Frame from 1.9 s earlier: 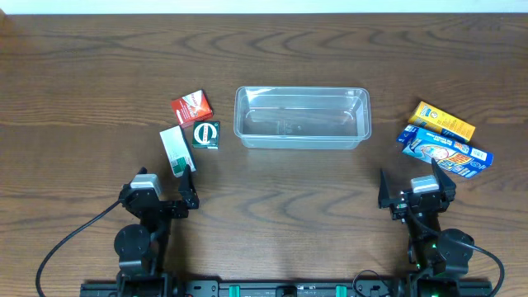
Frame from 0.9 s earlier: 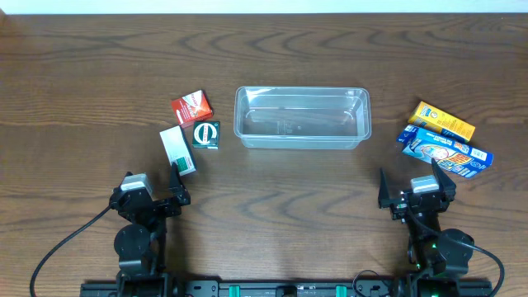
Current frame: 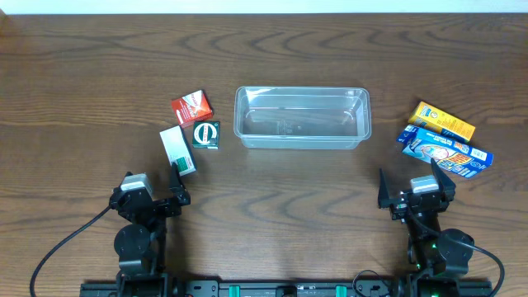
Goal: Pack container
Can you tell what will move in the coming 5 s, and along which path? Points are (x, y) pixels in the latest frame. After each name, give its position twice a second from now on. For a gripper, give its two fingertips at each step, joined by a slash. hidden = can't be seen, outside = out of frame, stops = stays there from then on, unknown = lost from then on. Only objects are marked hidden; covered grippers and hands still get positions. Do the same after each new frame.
robot's right gripper: (382, 169)/(429, 161) (388, 157)/(439, 146) (382, 106)/(425, 101) (406, 123)/(443, 149) (447, 127)/(468, 167) (452, 136)/(468, 175) (453, 129)/(472, 167) (452, 130)/(478, 163) (443, 126)/(468, 157) (430, 150)/(445, 169) (438, 160)/(442, 164)

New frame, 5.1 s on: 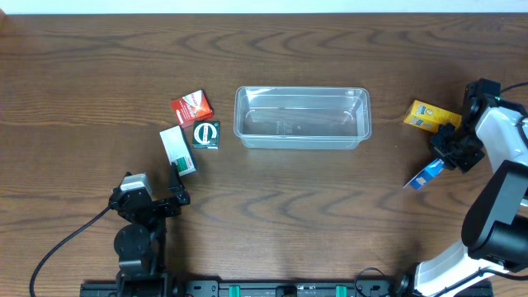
blue printed box: (448, 157) (460, 133) (394, 77) (369, 87) (340, 96) (332, 102) (328, 106) (324, 113) (320, 111) stops
robot's right gripper: (439, 161)/(442, 165) (450, 127)/(456, 131) (378, 80)/(386, 83) (360, 82)/(366, 86) (330, 97)/(335, 102) (330, 97)/(333, 102) (325, 101)/(328, 106) (324, 97)/(335, 116) (305, 82)/(331, 99) (307, 98)/(335, 99) (318, 116)/(323, 115)

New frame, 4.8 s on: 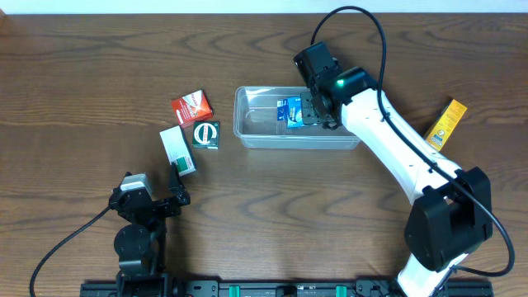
robot's right gripper: (313, 111)/(331, 110) (317, 122)/(320, 122) (319, 117)/(321, 117) (322, 108)/(323, 108) (316, 108)/(325, 108) (308, 95)/(351, 93) (405, 105)/(434, 129) (439, 106)/(463, 140) (424, 112)/(451, 141) (431, 115)/(456, 141) (434, 126)/(447, 139)

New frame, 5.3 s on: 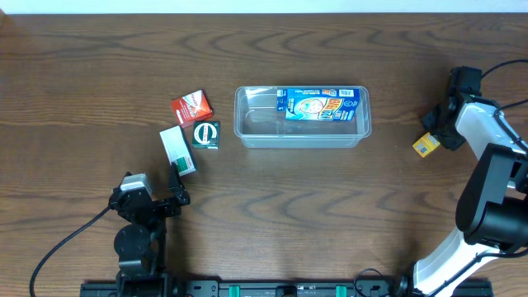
yellow box: (441, 130) (424, 117) (406, 103) (366, 107) (335, 110) (331, 111) (329, 118) (330, 121) (330, 122) (331, 124) (332, 128)
robot's right gripper: (436, 130)/(445, 139) (449, 116)/(459, 126) (405, 89)/(417, 98) (357, 96)/(369, 108) (328, 102)/(337, 116) (327, 102)/(335, 116) (323, 95)/(333, 115) (312, 109)/(331, 118) (325, 126)/(325, 126) (331, 126)/(331, 126) (330, 129)/(330, 129)

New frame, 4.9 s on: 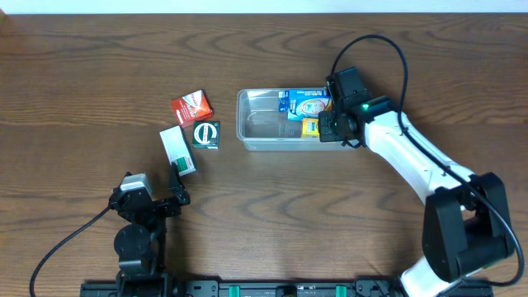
yellow box: (332, 128) (332, 130) (332, 130) (332, 130) (332, 130) (332, 131) (331, 135) (330, 138) stops
robot's right gripper: (330, 129)/(330, 129) (329, 126)/(330, 126) (332, 119)/(332, 119) (332, 112)/(332, 112) (334, 112)/(334, 112) (334, 117)/(334, 117) (330, 120)/(330, 120) (326, 122)/(326, 122) (324, 125)/(324, 125) (320, 108)/(331, 105) (377, 74)/(418, 76)

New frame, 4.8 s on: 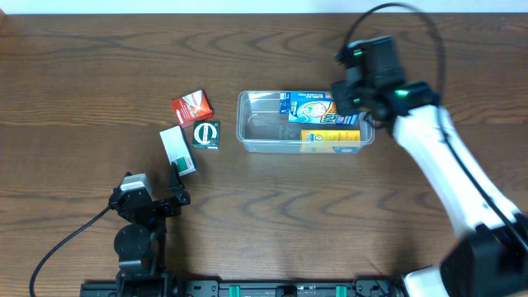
robot's left gripper: (131, 173)/(173, 165) (131, 173)/(173, 165) (130, 173)/(173, 165) (142, 167)/(183, 163) (156, 119)/(193, 115) (166, 154)/(201, 145) (166, 157)/(200, 145) (159, 156)/(192, 140) (158, 157)/(191, 142) (166, 152)/(185, 145) (167, 152)/(183, 145)
robot's right gripper: (338, 90)/(361, 85) (444, 85)/(487, 106) (463, 97)/(504, 122) stops

